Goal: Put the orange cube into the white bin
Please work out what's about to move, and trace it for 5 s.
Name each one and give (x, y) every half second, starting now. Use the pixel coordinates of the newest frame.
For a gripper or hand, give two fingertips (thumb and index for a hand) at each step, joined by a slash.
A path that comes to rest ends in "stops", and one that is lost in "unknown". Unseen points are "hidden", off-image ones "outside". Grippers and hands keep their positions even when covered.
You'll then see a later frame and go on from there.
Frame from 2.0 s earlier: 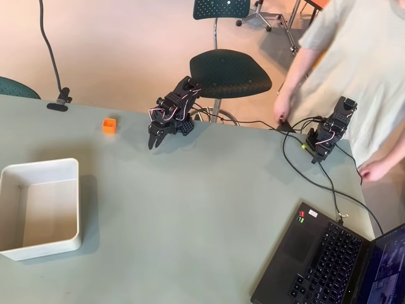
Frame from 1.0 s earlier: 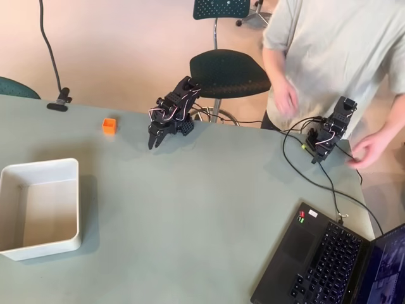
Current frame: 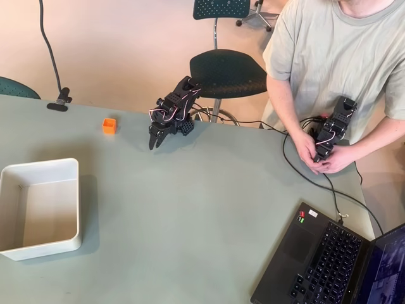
black robot gripper: (151, 150)/(157, 148) (142, 143)/(147, 143) (112, 126)/(121, 127) (103, 119)/(112, 121) (100, 118)/(113, 121) (98, 117)/(119, 123) (100, 120)/(122, 125) (103, 123)/(125, 128) (104, 125)/(123, 128) (104, 126)/(120, 129) (98, 126)/(113, 129)
human hand on the left: (315, 158)/(320, 170) (326, 145)/(335, 157) (295, 126)/(292, 141) (277, 121)/(273, 136) (270, 121)/(267, 137) (266, 122)/(264, 139) (264, 124)/(262, 142) (262, 127)/(259, 146) (261, 129)/(261, 147) stops
human hand on the right: (330, 151)/(315, 167) (337, 148)/(323, 160) (311, 135)/(292, 145) (294, 133)/(275, 142) (287, 133)/(269, 142) (286, 133)/(267, 142) (284, 134)/(266, 145) (282, 135)/(264, 148) (280, 136)/(264, 149) (279, 137)/(263, 151) (279, 139)/(263, 153)

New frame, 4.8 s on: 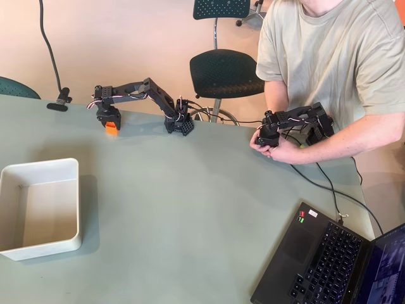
orange cube: (112, 128) (97, 125) (83, 123) (56, 138) (56, 164) (49, 186) (43, 191) (41, 191) stops
black robot gripper: (104, 127)/(119, 129) (90, 124)/(104, 128) (75, 121)/(89, 127) (47, 132)/(65, 143) (47, 159)/(62, 170) (45, 158)/(60, 179) (59, 121)/(72, 148) (86, 109)/(98, 129) (110, 108)/(122, 120) (115, 124)/(128, 133) (120, 139)/(134, 146)
human hand on the left: (259, 131)/(263, 149) (260, 131)/(264, 147) (261, 131)/(264, 144) (283, 154)/(292, 170) (277, 173)/(287, 192) (279, 173)/(288, 190) (331, 140)/(328, 155) (345, 130)/(342, 143) (344, 129)/(345, 141) (334, 137)/(339, 150) (324, 145)/(332, 159)
human hand on the right: (278, 138)/(263, 152) (279, 142)/(263, 154) (279, 145)/(262, 156) (293, 170)/(274, 183) (288, 191)/(269, 205) (289, 192)/(270, 204) (315, 160)/(300, 168) (327, 143)/(313, 151) (331, 137)/(317, 144) (329, 145)/(313, 153) (327, 154)/(309, 163)

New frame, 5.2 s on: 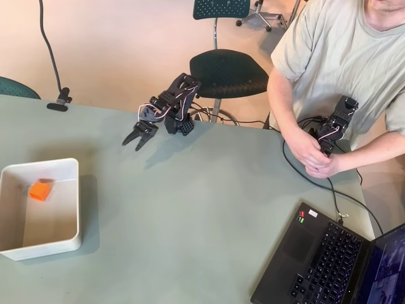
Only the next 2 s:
black robot gripper: (122, 145)/(136, 151) (133, 148)/(143, 150) (143, 150)/(149, 150) (148, 149)/(151, 149) (152, 149)/(154, 149)
human hand on the left: (320, 148)/(329, 162) (319, 150)/(327, 165) (317, 152)/(325, 168) (316, 154)/(321, 170) (314, 156)/(318, 172)
human hand on the right: (327, 157)/(308, 167) (328, 156)/(312, 166) stops

